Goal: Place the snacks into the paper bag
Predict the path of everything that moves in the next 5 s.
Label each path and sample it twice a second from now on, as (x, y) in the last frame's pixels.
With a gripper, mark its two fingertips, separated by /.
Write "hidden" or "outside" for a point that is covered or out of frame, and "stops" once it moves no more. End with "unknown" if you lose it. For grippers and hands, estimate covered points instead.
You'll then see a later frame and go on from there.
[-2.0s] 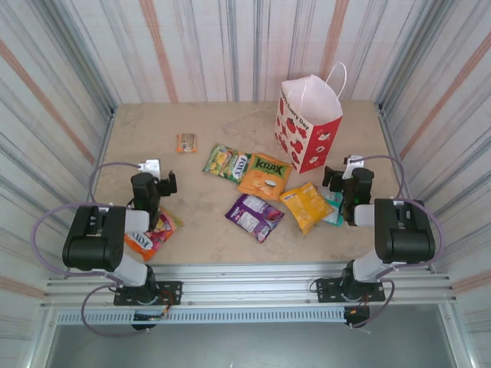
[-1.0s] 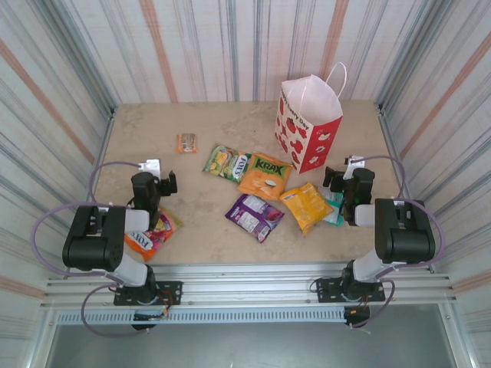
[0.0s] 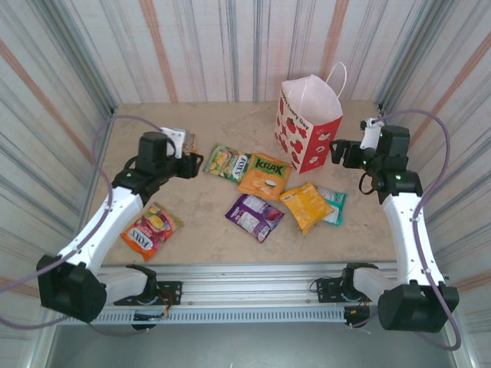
yellow snack bag: (307, 207) (307, 207) (307, 207) (307, 204) (305, 199) (283, 165) (280, 167) (278, 174) (285, 161) (307, 120) (338, 63)
robot's left gripper: (185, 156)/(202, 159) (253, 191)/(265, 191) (280, 199)/(290, 195) (294, 196)/(297, 194) (294, 187)/(294, 187) (273, 161)/(273, 161) (266, 165)/(266, 166) (263, 166)/(263, 166) (254, 152)/(261, 167) (229, 150)/(247, 162) (229, 153)/(248, 163)
robot's right gripper: (331, 145)/(358, 147) (326, 180)/(347, 191) (321, 179)/(339, 192) (320, 176)/(337, 188) (321, 170)/(339, 177) (310, 171)/(325, 161) (287, 184)/(295, 165) (290, 180)/(291, 173) (294, 171)/(294, 169) (317, 125)/(319, 124) (342, 74)/(344, 74)

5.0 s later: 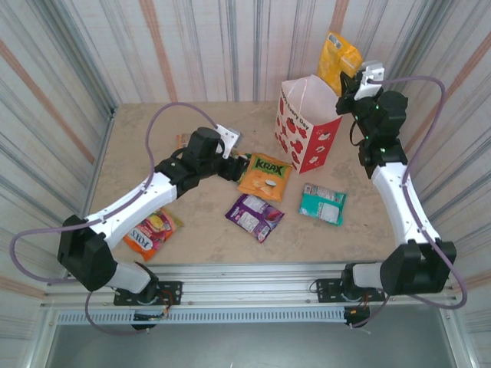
yellow snack bag: (338, 63) (325, 76) hidden hidden hidden hidden hidden hidden hidden hidden hidden
teal snack bag: (322, 204) (322, 204) (322, 204) (322, 204) (322, 204) (319, 203) (312, 197) (302, 186) (291, 182) (278, 193) (279, 200)
robot's left gripper: (229, 153)/(248, 162) (228, 156)/(245, 163) (231, 162)/(247, 166) (256, 180)/(270, 184) (289, 188)/(300, 190) (296, 194)/(307, 195) (300, 198)/(305, 198) (298, 185)/(300, 185) (280, 182)/(280, 183) (265, 190)/(265, 192) (264, 195)/(264, 197)
robot's right gripper: (342, 75)/(345, 74) (328, 85)/(330, 85) (328, 92)/(342, 90) (352, 156)/(364, 162) (343, 190)/(353, 203) (330, 199)/(339, 211) (324, 196)/(332, 207) (333, 180)/(344, 189) (314, 171)/(328, 161) (288, 201)/(293, 181) (281, 202)/(282, 195)

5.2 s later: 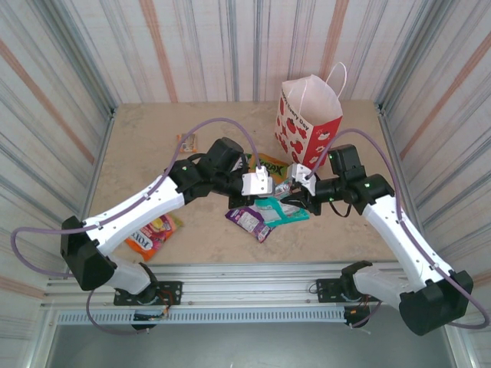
teal snack bag: (280, 203) (288, 173) (304, 99) hidden hidden hidden hidden hidden hidden hidden hidden
robot's left gripper: (265, 195)/(265, 197) (250, 165)/(261, 187) (236, 157)/(254, 172) (238, 153)/(256, 165) (238, 159)/(255, 165) (239, 163)/(255, 166) (232, 183)/(245, 182) (233, 184)/(245, 181) (239, 178)/(250, 174) (246, 179)/(255, 175) (251, 178)/(253, 177)
robot's right gripper: (282, 202)/(282, 197) (292, 177)/(294, 172) (311, 92)/(315, 89) (331, 55)/(336, 53) (324, 93)/(328, 92) (329, 91)/(341, 87) (299, 167)/(309, 166) (285, 190)/(296, 196) (278, 189)/(288, 195) (272, 192)/(279, 196) (269, 190)/(277, 195)

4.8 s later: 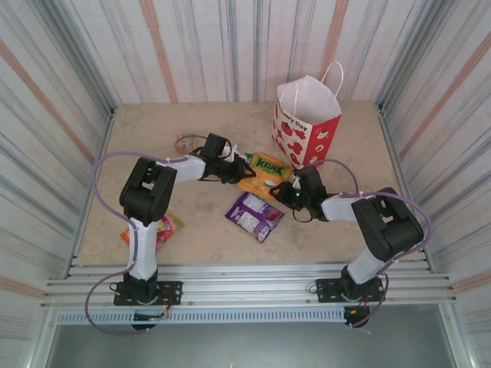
orange Krax snack bag: (265, 176) (261, 174) (263, 164) (268, 157) (275, 157) (287, 135) (299, 113) (319, 72) (318, 68) (308, 106) (308, 117)
robot's left gripper: (250, 178)/(255, 175) (248, 176)/(249, 176) (249, 164)/(249, 164) (249, 162)/(250, 162) (252, 166)/(252, 166) (250, 164)/(251, 164) (232, 156)/(244, 161) (217, 156)/(230, 158) (219, 156)/(232, 158) (220, 157)/(233, 159) (221, 180)/(232, 178)
robot's right gripper: (270, 191)/(277, 195) (272, 183)/(282, 188) (285, 177)/(297, 181) (291, 173)/(300, 171) (284, 167)/(287, 164) (281, 164)/(282, 163) (303, 131)/(304, 130) (330, 74)/(331, 74) (326, 69)/(327, 69) (319, 82)/(329, 81) (309, 118)/(322, 115)

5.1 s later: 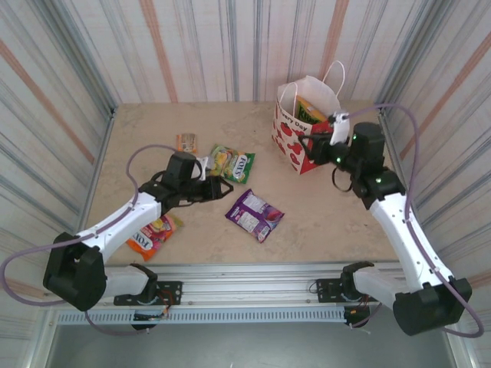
purple snack bag: (255, 216) (255, 216) (255, 216) (256, 216) (258, 215) (259, 212) (256, 197) (253, 183) (250, 169) (251, 191) (253, 199)
robot's left gripper: (221, 191)/(232, 188) (225, 204)/(236, 201) (234, 204)/(243, 201) (237, 209)/(246, 207) (242, 213)/(249, 211) (244, 209)/(246, 208) (242, 198)/(242, 198) (242, 176)/(242, 176) (243, 171)/(243, 171) (238, 194)/(239, 194) (240, 199)/(240, 199)
robot's right gripper: (300, 138)/(312, 136) (275, 197)/(287, 200) (268, 224)/(280, 230) (263, 225)/(273, 230) (266, 221)/(274, 226) (265, 218)/(274, 224) (277, 197)/(287, 202) (283, 177)/(294, 177) (283, 190)/(296, 175) (282, 187)/(290, 166) (266, 201)/(267, 180)

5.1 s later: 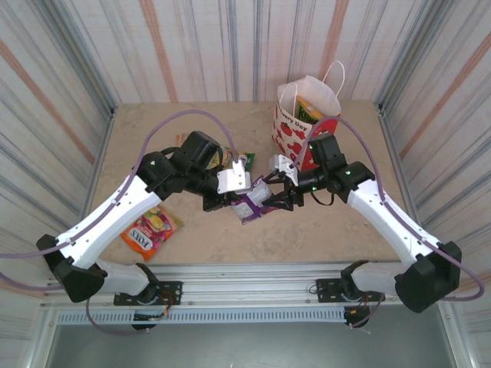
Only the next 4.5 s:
purple snack bag: (253, 199) (254, 197) (255, 195) (261, 190) (274, 161) (292, 84) (315, 59) (303, 98) hidden hidden
robot's left gripper: (240, 199)/(240, 199) (237, 192)/(237, 192) (237, 185)/(238, 185) (227, 164)/(239, 185) (190, 172)/(211, 179) (203, 170)/(222, 175) (207, 164)/(225, 170) (209, 165)/(226, 170) (208, 175)/(224, 176) (198, 188)/(212, 184)
robot's right gripper: (264, 204)/(264, 184) (260, 204)/(259, 193) (260, 194)/(260, 192) (264, 195)/(265, 194) (282, 167)/(283, 166) (299, 87)/(300, 86) (326, 60)/(327, 60) (316, 86)/(323, 84) (307, 107)/(317, 102) (260, 187)/(270, 180)

